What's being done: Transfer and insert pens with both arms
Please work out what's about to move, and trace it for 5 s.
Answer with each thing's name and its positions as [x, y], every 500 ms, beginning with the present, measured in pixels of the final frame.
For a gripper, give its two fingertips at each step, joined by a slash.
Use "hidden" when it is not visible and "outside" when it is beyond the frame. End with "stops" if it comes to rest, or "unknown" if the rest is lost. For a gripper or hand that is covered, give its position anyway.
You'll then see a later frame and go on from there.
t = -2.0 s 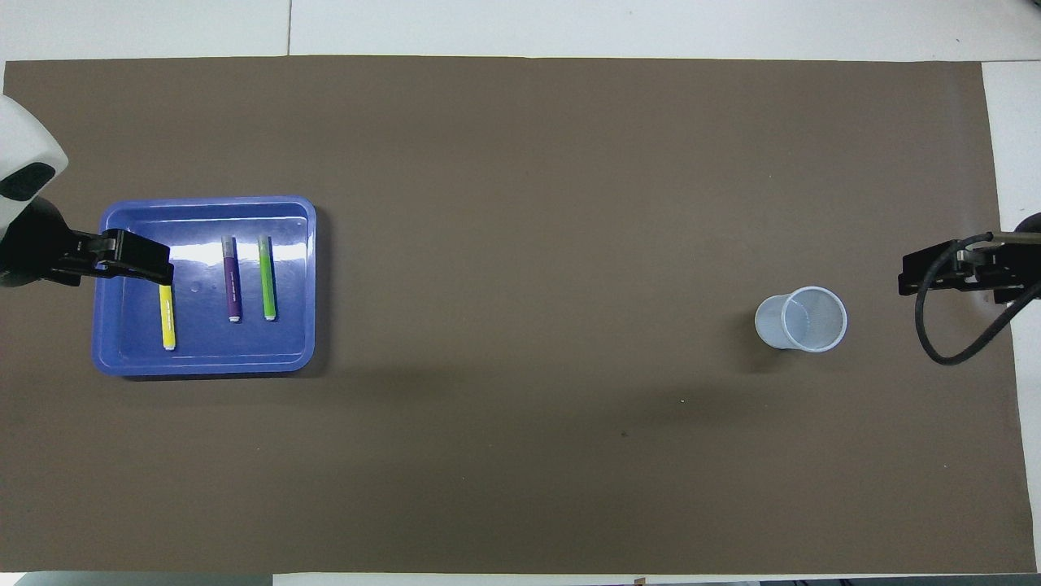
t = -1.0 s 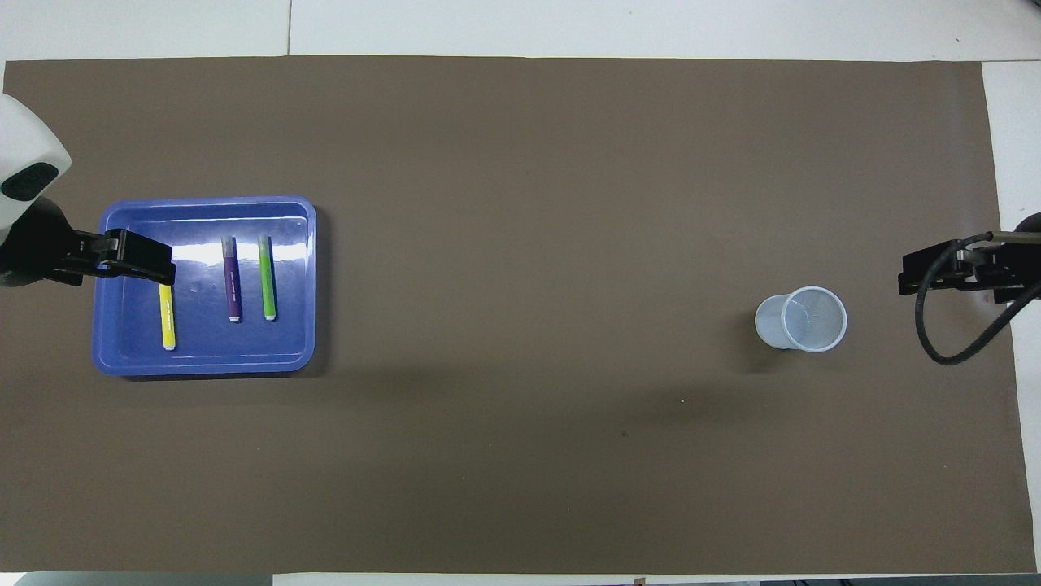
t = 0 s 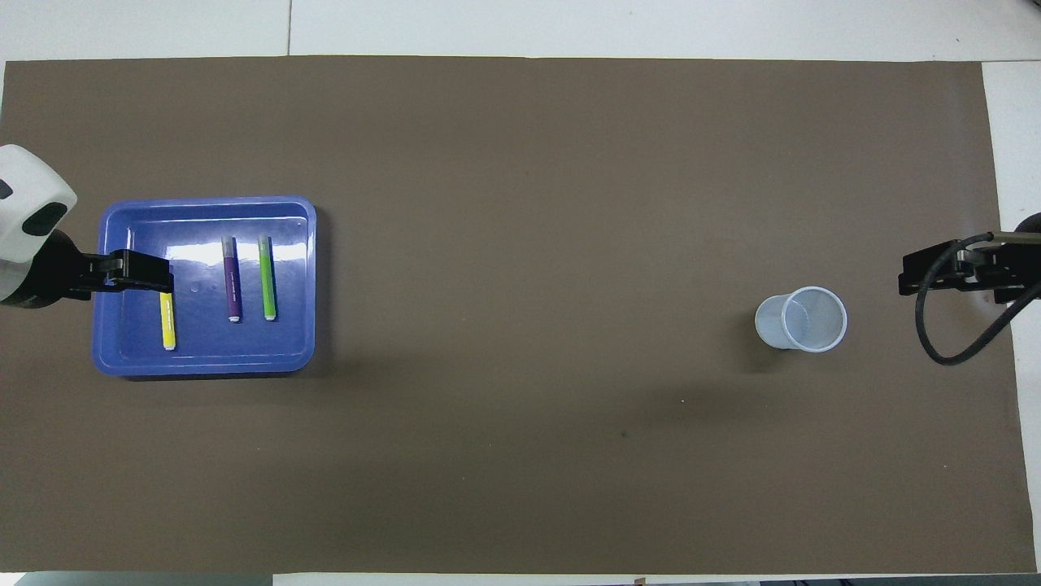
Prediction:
yellow pen: [167, 308] [167, 308] [167, 308] [167, 308] [167, 308] [166, 306] [161, 299] [189, 281] [277, 269] [365, 259] [437, 281]
robot's left gripper: [165, 282]/[87, 289] [182, 278]/[117, 286] [174, 281]/[116, 288] [179, 282]/[127, 289] [178, 283]/[137, 288] [167, 285]/[155, 286] [159, 276]/[149, 277] [183, 252]/[173, 256] [260, 242]/[251, 251] [346, 241]/[343, 255] [453, 271]/[452, 285]
robot's right gripper: [996, 293]/[905, 285] [992, 293]/[902, 285] [991, 293]/[901, 285] [984, 300]/[895, 293] [924, 308]/[846, 299] [899, 309]/[825, 302] [847, 312]/[778, 309] [792, 319]/[735, 285] [745, 322]/[707, 273] [694, 322]/[658, 267] [608, 316]/[566, 263]

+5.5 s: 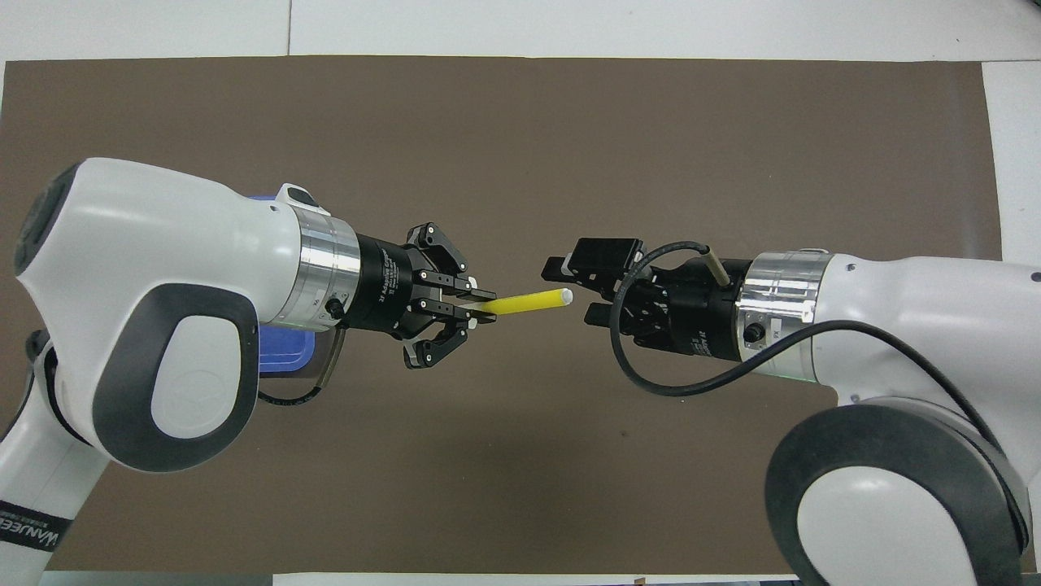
yellow pen: [517, 304] [520, 306] [520, 304] [522, 303] [563, 321] [723, 322] [827, 311] [833, 314] [820, 313] [806, 311] [801, 317]
robot's left gripper: [486, 298]/[486, 313] [490, 301]/[490, 316] [489, 299]/[490, 314] [490, 298]/[491, 313] [483, 269]/[489, 329] [459, 246]/[469, 329] [368, 210]/[371, 291] [272, 207]/[263, 281] [251, 228]/[216, 284] [233, 255]/[176, 280] [220, 252]/[162, 259]
robot's right gripper: [586, 312]/[547, 271] [567, 315]/[528, 278] [560, 309]/[533, 284] [550, 300]/[541, 292] [566, 316]/[555, 309] [780, 303]/[768, 304] [848, 292]/[834, 297] [858, 295]/[846, 299] [842, 295]/[830, 299] [859, 292]/[814, 305] [857, 283]/[794, 297]

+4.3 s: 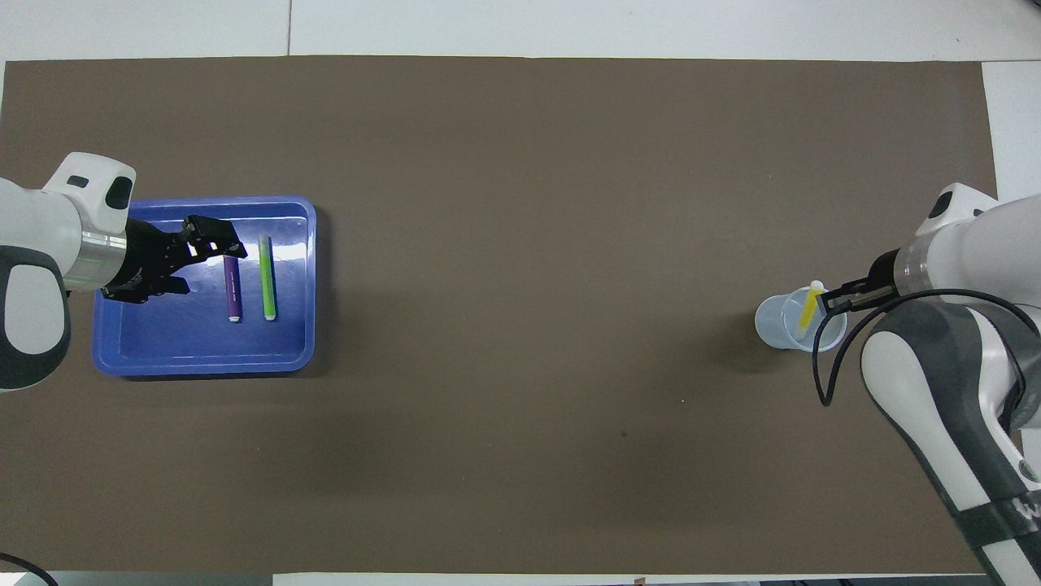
purple pen: [231, 278] [231, 278] [231, 278] [231, 278] [231, 278] [224, 281] [218, 282] [212, 279] [231, 275] [312, 271] [421, 283]
robot's left gripper: [238, 249]/[186, 283] [223, 251]/[164, 264] [234, 261]/[182, 263] [239, 266]/[196, 266] [235, 267]/[206, 268] [226, 266]/[216, 266] [226, 266]/[216, 267] [217, 261]/[207, 261] [226, 255]/[215, 258] [310, 251]/[301, 262] [417, 270]/[414, 285]
robot's right gripper: [847, 295]/[822, 303] [874, 281]/[809, 299] [806, 284]/[753, 286] [728, 301]/[683, 271] [664, 295]/[621, 252] [618, 291]/[577, 243] [615, 290]/[574, 242] [604, 294]/[562, 247] [593, 294]/[549, 250] [570, 302]/[523, 261] [525, 320]/[475, 278]

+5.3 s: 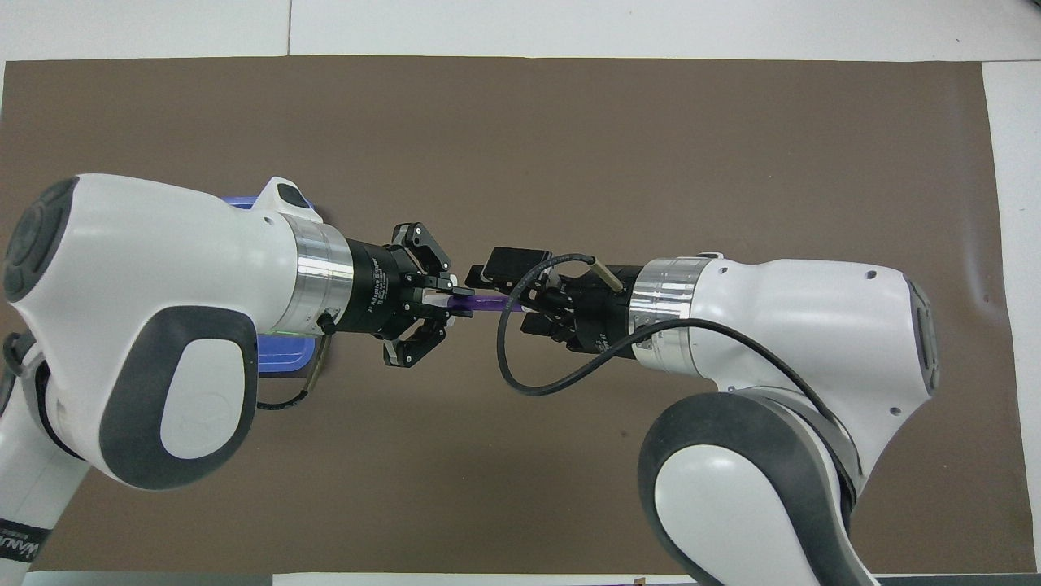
purple pen: [478, 303] [472, 311] [472, 309] [472, 309] [477, 313] [609, 298] [796, 284] [831, 302] [819, 314] [807, 314] [801, 315]
robot's left gripper: [466, 295]/[466, 310] [462, 302]/[462, 316] [462, 301]/[462, 315] [463, 299]/[463, 314] [460, 295]/[461, 316] [438, 251]/[440, 334] [396, 253]/[370, 327] [361, 283]/[304, 324] [302, 284]/[236, 293] [276, 256]/[215, 261] [292, 260]/[237, 258]
robot's right gripper: [523, 320]/[472, 278] [513, 314]/[475, 283] [510, 312]/[477, 286] [497, 307]/[483, 296] [493, 309]/[483, 302] [618, 292]/[606, 290] [831, 264]/[818, 269] [852, 282]/[840, 288] [836, 301]/[825, 307] [872, 280]/[832, 301] [861, 285]/[801, 319]

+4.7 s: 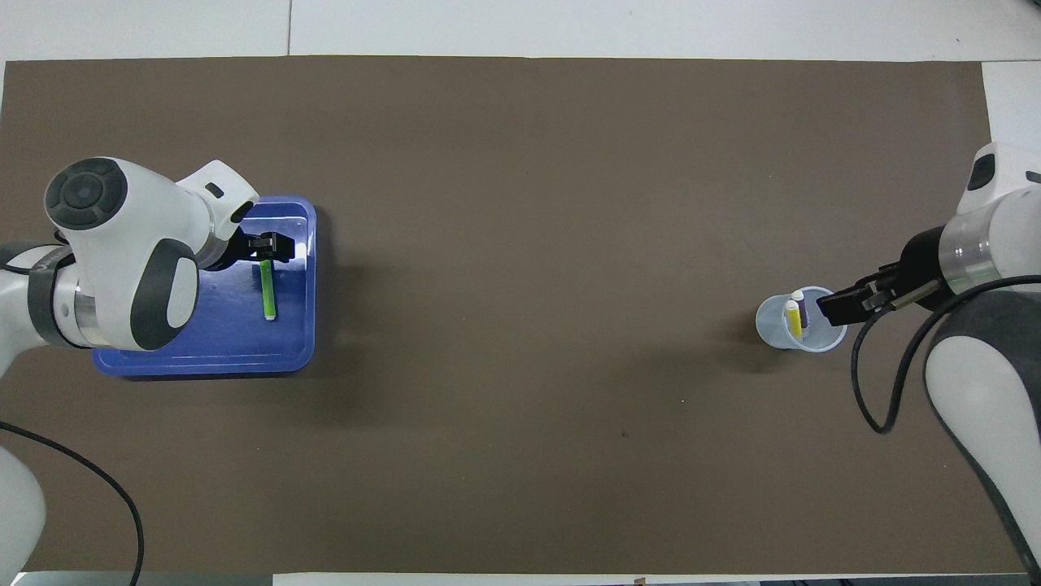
green pen: [267, 278] [267, 278] [265, 278] [259, 278] [255, 280] [277, 279] [357, 275] [442, 295] [464, 319] stops
robot's left gripper: [282, 254]/[223, 257] [291, 260]/[238, 258] [273, 258]/[261, 258] [270, 258]/[260, 258] [257, 257]/[247, 257] [271, 256]/[261, 262] [349, 259]/[343, 272] [423, 284]/[421, 299] [444, 313]/[444, 328] stops
robot's right gripper: [880, 277]/[824, 305] [849, 298]/[789, 325] [780, 328]/[723, 319] [692, 323]/[648, 285] [628, 326]/[582, 287] [583, 330]/[532, 290] [559, 331]/[509, 286] [547, 340]/[495, 295] [521, 343]/[470, 303] [516, 326]/[478, 297] [511, 324]/[480, 300]

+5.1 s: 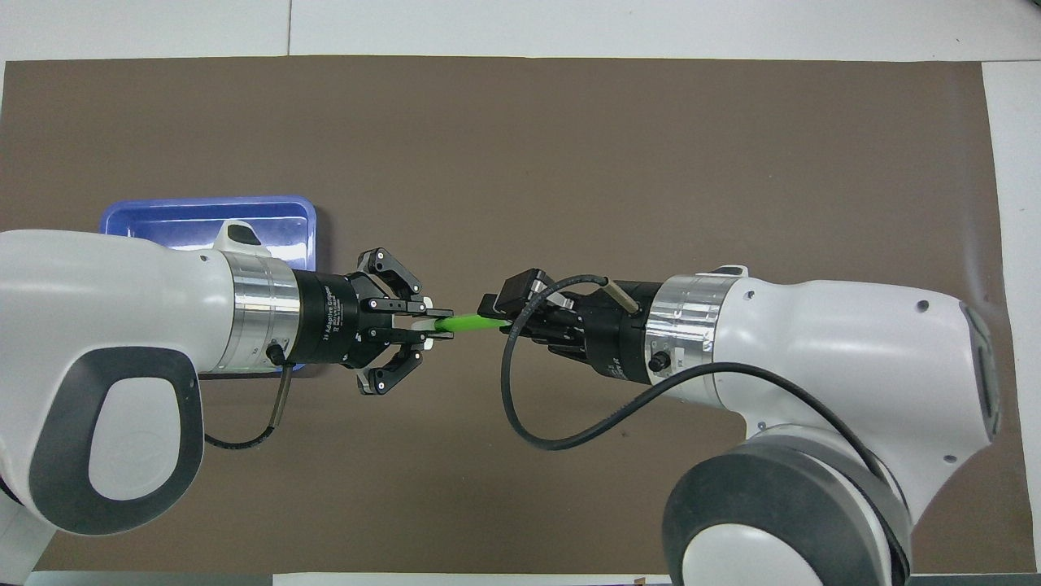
green pen: [464, 324] [466, 325] [499, 342] [648, 321] [808, 307] [834, 310] [813, 312] stops
robot's left gripper: [443, 315]/[444, 330] [445, 317]/[445, 332] [439, 284]/[442, 352] [429, 272]/[431, 357] [419, 262]/[421, 348] [393, 253]/[383, 336] [297, 277]/[237, 330] [195, 272]/[103, 279] [163, 283]/[71, 271] [158, 278]/[63, 275] [150, 276]/[55, 275]
robot's right gripper: [504, 321]/[483, 305] [501, 322]/[490, 314] [522, 338]/[510, 332] [679, 301]/[667, 300] [830, 293]/[817, 299] [855, 288]/[844, 295] [858, 281]/[826, 301] [954, 255]/[876, 293] [1011, 256]/[923, 288] outside/[971, 277] outside/[967, 280]

